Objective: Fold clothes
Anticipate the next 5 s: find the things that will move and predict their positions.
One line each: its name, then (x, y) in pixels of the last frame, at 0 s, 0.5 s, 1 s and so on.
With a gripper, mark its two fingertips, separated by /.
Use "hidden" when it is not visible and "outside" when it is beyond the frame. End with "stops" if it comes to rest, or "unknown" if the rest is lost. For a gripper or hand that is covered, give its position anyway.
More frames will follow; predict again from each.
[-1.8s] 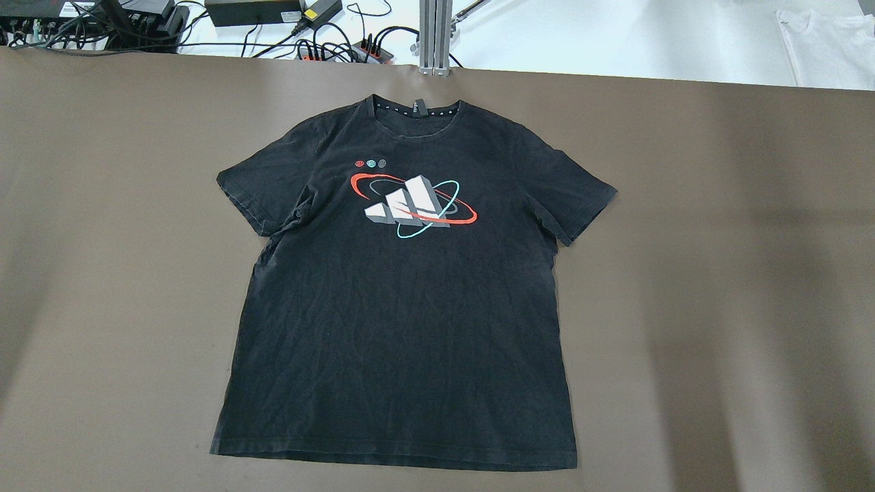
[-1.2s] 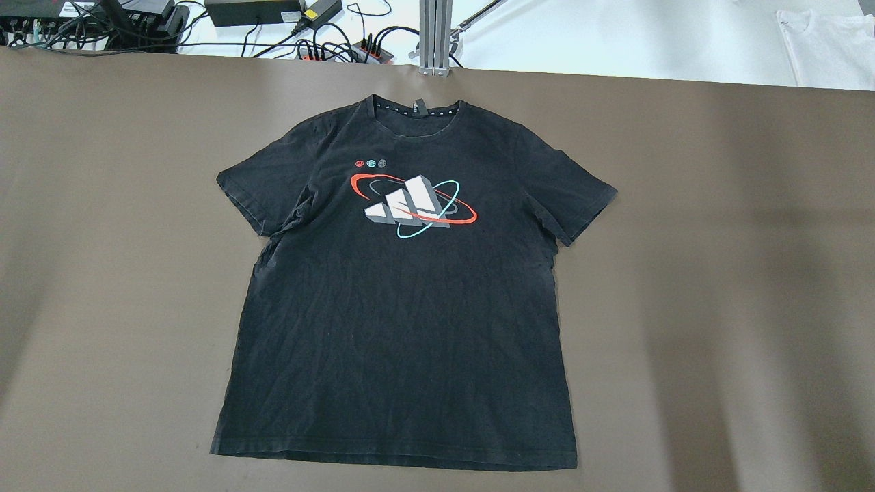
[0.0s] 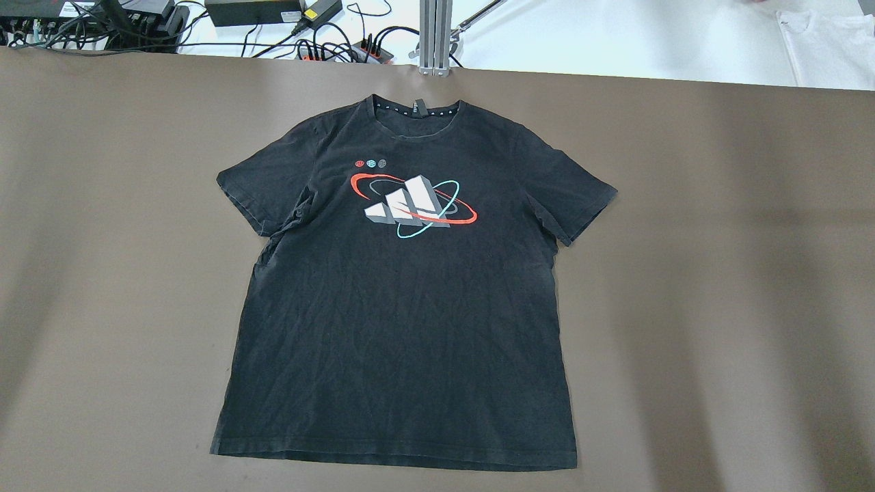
robot's left gripper: outside outside outside (72, 110)/(120, 133) (178, 144)/(220, 159) (207, 161)/(245, 174) (220, 167)/(245, 176) (222, 175)/(242, 182) (232, 181)/(233, 182) (276, 164)/(277, 164) (349, 174)/(350, 174)
robot's right gripper: outside outside outside (763, 203)/(816, 189) (679, 217)/(728, 207) (671, 220)/(720, 210) (670, 220)/(719, 211) stops

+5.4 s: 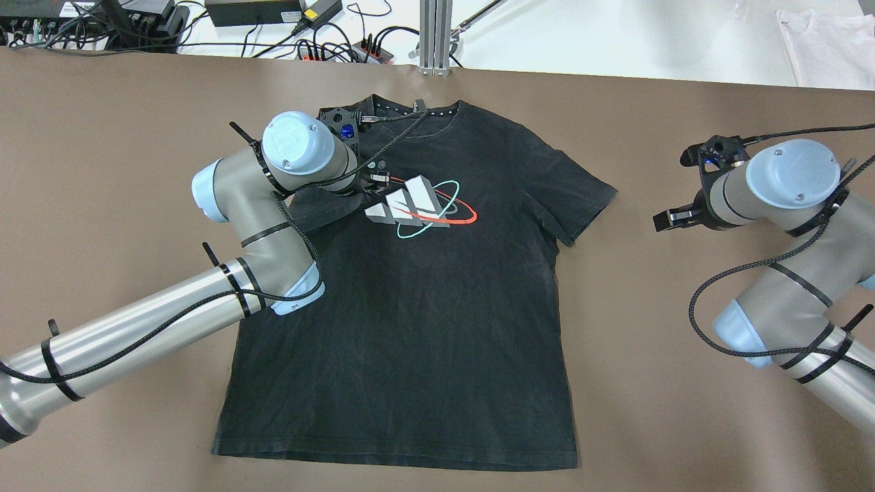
robot's left gripper: (369, 189)/(371, 189) (357, 181)/(384, 181) (349, 179)/(392, 179) (350, 178)/(394, 178) (350, 177)/(394, 177) (349, 176)/(393, 176) (347, 174)/(391, 174) (326, 163)/(370, 165) (316, 161)/(360, 165) (315, 163)/(358, 166) (310, 168)/(355, 170)
robot's right gripper: (666, 223)/(714, 213) (656, 218)/(703, 208) (613, 188)/(656, 185) (598, 179)/(637, 178) (599, 184)/(633, 184) (608, 187)/(618, 188) (598, 175)/(598, 175) (538, 162)/(538, 162) (478, 164)/(478, 164) (470, 179)/(479, 181) (475, 207)/(519, 216)

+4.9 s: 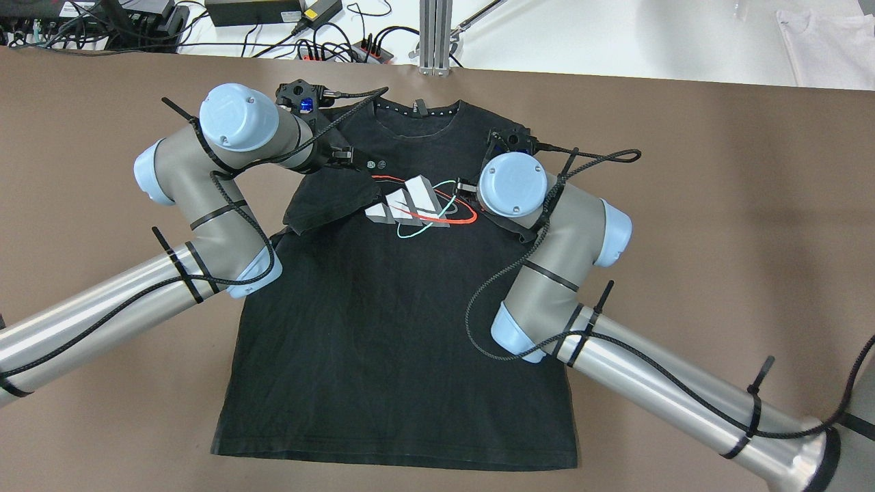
robot's left gripper: (314, 164)/(359, 167) (286, 232)/(331, 231) (223, 345)/(271, 346) (205, 418)/(254, 421) (211, 427)/(245, 431) (211, 428)/(243, 432) (225, 430)/(231, 430) stops
robot's right gripper: (472, 195)/(514, 204) (489, 281)/(538, 289) (517, 370)/(569, 374) (533, 416)/(587, 419) (534, 419)/(587, 422) (534, 419)/(588, 422) (534, 420)/(588, 423) (547, 428)/(599, 430) (561, 448)/(592, 450) (565, 457)/(590, 458) (566, 459)/(585, 460)

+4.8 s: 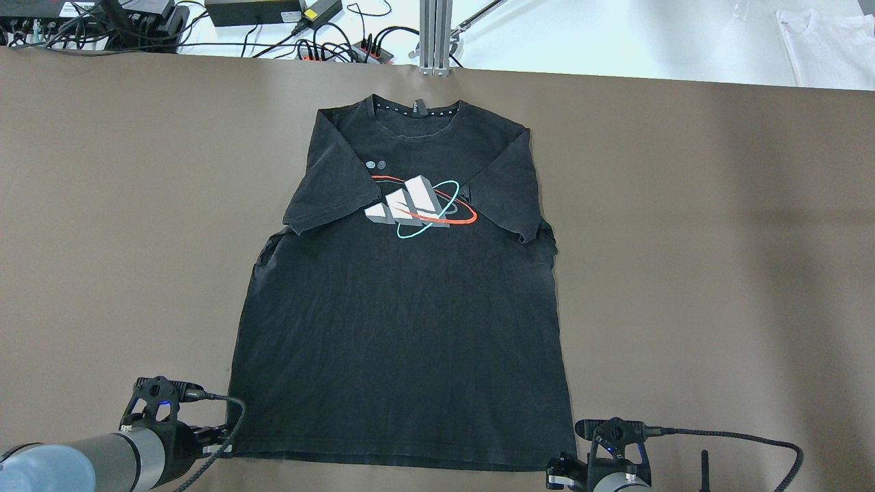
black T-shirt: (406, 295) (406, 295) (406, 294) (408, 284) (411, 277) (413, 289) (418, 293) (423, 294) (429, 295) (428, 283) (431, 270)
robot's left gripper: (230, 430)/(231, 430) (231, 430)/(232, 430) (232, 426)/(234, 426) (227, 386)/(228, 386) (261, 324)/(263, 324) (254, 348)/(255, 348) (223, 427)/(224, 428) (235, 419)/(237, 420) (266, 294)/(267, 294) (275, 200)/(277, 200) (298, 149)/(300, 149)
robot's right gripper: (565, 459)/(590, 460) (570, 459)/(581, 459) (570, 457)/(571, 457) (571, 427)/(572, 427) (589, 373)/(589, 373) (582, 420)/(583, 420) outside outside (605, 393)/(605, 393) (608, 330)/(608, 330) (618, 286)/(619, 286)

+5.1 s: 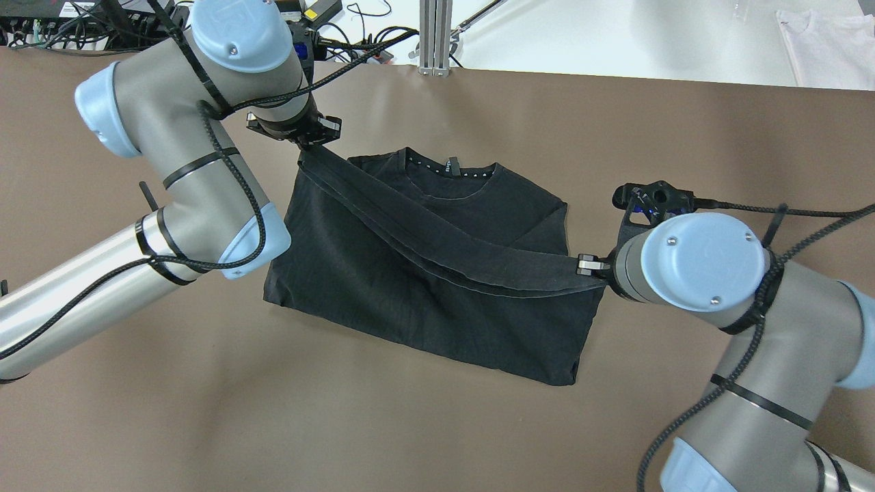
black T-shirt: (432, 267) (431, 262) (432, 261) (432, 251) (429, 246) stops
robot's left gripper: (306, 144)/(308, 144) (317, 150)/(318, 151) (315, 159)/(316, 160) (308, 149)/(309, 149) (302, 145)/(304, 145) (287, 157)/(313, 165) (241, 220)/(280, 234) (236, 266)/(274, 280) (258, 283)/(283, 293) (276, 284)/(282, 286) (269, 260)/(271, 261)
robot's right gripper: (612, 272)/(613, 273) (596, 248)/(596, 248) (602, 235)/(603, 235) (616, 225)/(617, 225) (621, 229)/(623, 229) (589, 225)/(637, 225) (580, 226)/(630, 226) (577, 228)/(627, 228) stops

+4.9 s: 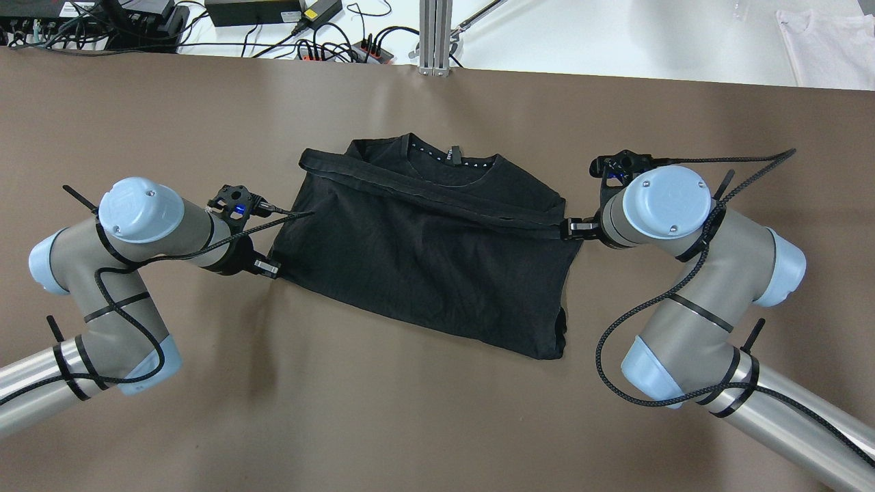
black T-shirt: (425, 243) (434, 225) (442, 208) (442, 202) (436, 201) (436, 201) (436, 201) (436, 201) (433, 210) (428, 228) (424, 241)
robot's left gripper: (273, 270)/(275, 270) (278, 197)/(280, 197) (311, 131)/(313, 131) (330, 104)/(334, 105) (298, 86)/(327, 95) (279, 86)/(321, 99) stops
robot's right gripper: (576, 233)/(626, 232) (574, 234)/(624, 233) (574, 235)/(623, 234) (570, 233)/(620, 233) (548, 221)/(595, 226) (536, 215)/(577, 226) (530, 235)/(564, 246) (539, 242)/(557, 248) (534, 265)/(534, 266) (502, 310)/(502, 310) (484, 334)/(484, 334)

